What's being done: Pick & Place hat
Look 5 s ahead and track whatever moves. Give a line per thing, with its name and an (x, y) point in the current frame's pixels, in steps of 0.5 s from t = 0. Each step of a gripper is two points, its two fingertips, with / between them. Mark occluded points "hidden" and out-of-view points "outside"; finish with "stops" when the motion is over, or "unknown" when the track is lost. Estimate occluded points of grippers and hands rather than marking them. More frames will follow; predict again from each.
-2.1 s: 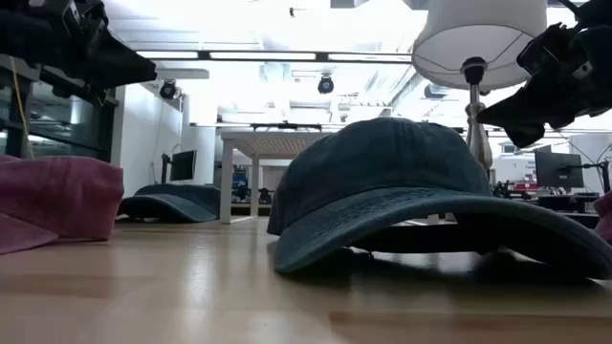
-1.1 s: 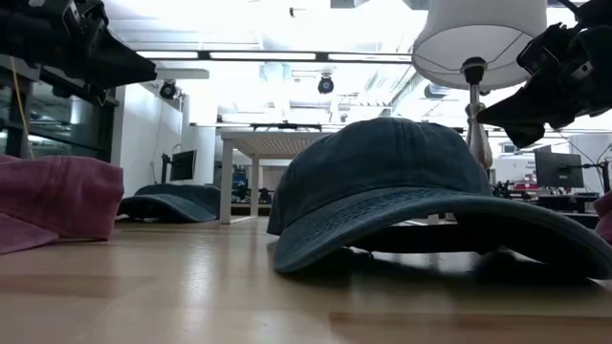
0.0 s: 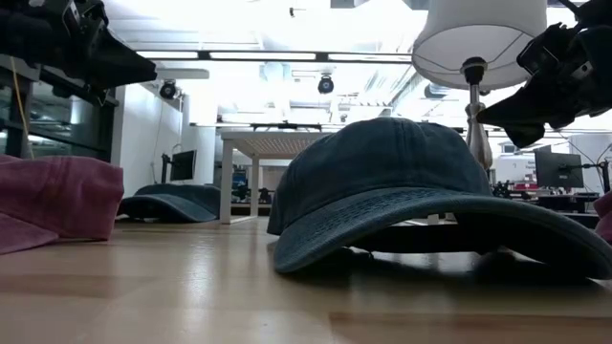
robot's right gripper: (476, 117)/(476, 117) (476, 117)/(476, 117) (476, 117)/(476, 117) (481, 79)/(481, 80) (487, 71)/(487, 71) (542, 101)/(542, 103) outside outside outside outside outside

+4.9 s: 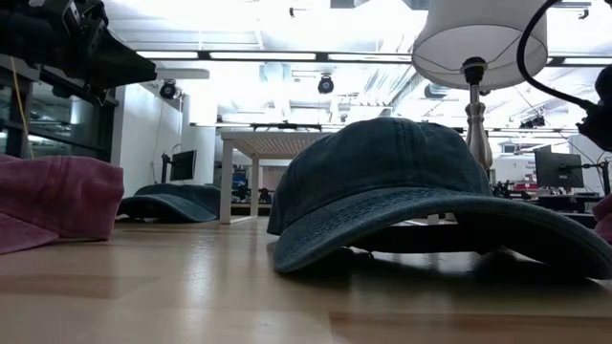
maroon baseball cap: (606, 218) (605, 213) (603, 207) (585, 143) (534, 62) (444, 57) (344, 70) (286, 88) (291, 107) (290, 110) (288, 112)
robot's right gripper: outside outside outside outside outside outside (310, 20)/(310, 20) (295, 61)/(295, 61) (292, 86)/(292, 86) (295, 88)/(295, 88) (294, 86)/(296, 90)

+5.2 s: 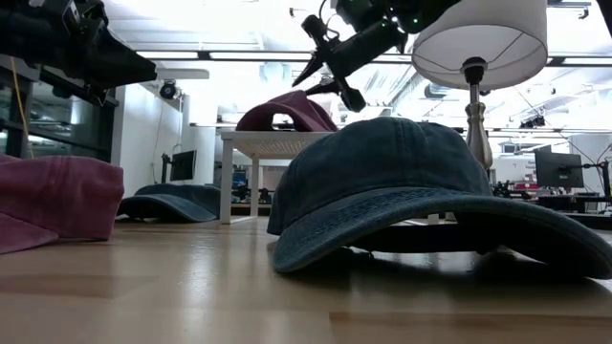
robot's right gripper: (293, 84)/(298, 92) (296, 67)/(304, 82) (296, 48)/(303, 65) (306, 27)/(314, 45) outside/(366, 22) (439, 21)/(412, 30) (393, 91)/(359, 85) (417, 121)/(381, 114) (416, 114)/(361, 105) (427, 130)/(363, 120) (421, 138)/(369, 131)

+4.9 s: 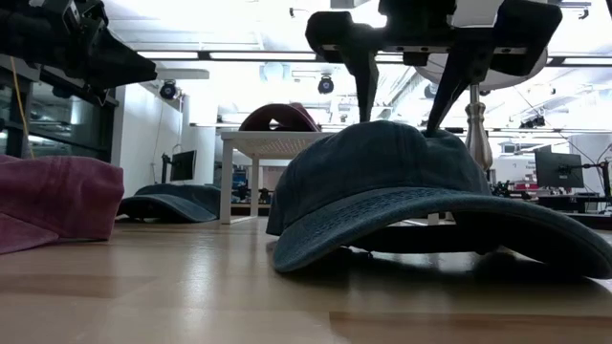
dark blue baseball cap: (421, 202) (420, 203) (415, 205) (414, 174) (401, 106) (377, 50) (373, 68) (371, 79) (369, 88) (366, 96) (362, 102)
robot's right gripper: (422, 139)/(364, 131) (403, 144)/(376, 140) (383, 154)/(376, 152) (401, 117)/(400, 117) (408, 27)/(408, 27) (380, 9)/(380, 9) (370, 36)/(370, 36) (374, 43)/(374, 43) (375, 56)/(375, 56) (369, 65)/(369, 65) (362, 78)/(361, 78)

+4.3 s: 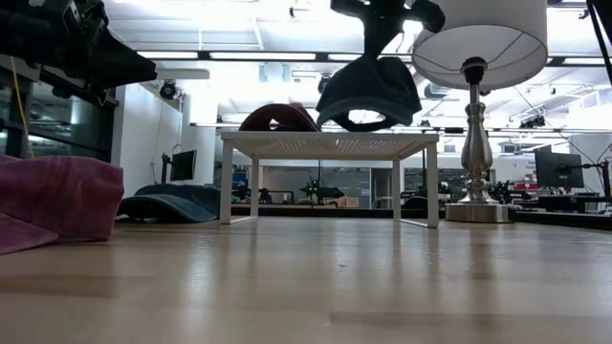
dark blue baseball cap: (368, 94) (364, 100) (359, 106) (356, 111) stops
robot's right gripper: (369, 64)/(369, 64) (365, 77)/(365, 77) (366, 80)/(361, 79) (372, 80)/(364, 77) (381, 48)/(381, 50) (386, 3)/(389, 12) (377, 17)/(383, 30) (405, 33)/(407, 51) (466, 53)/(461, 69) (491, 56)/(481, 70) (505, 59)/(493, 71)

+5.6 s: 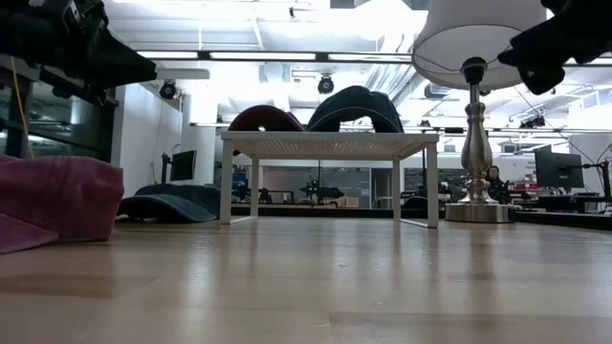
robot's left gripper: (158, 78)/(157, 70) (158, 78)/(157, 70) (158, 78)/(157, 70) (158, 78)/(157, 70) (158, 78)/(157, 70) (158, 78)/(157, 70) (158, 78)/(157, 70) (158, 78)/(157, 70) (154, 71)/(151, 60) (149, 75)/(149, 64) (85, 106)/(82, 85)
robot's right gripper: (511, 43)/(500, 56) (496, 29)/(488, 40) (484, 49)/(475, 60) (479, 60)/(471, 68) (484, 77)/(476, 84) (491, 76)/(480, 84) stops

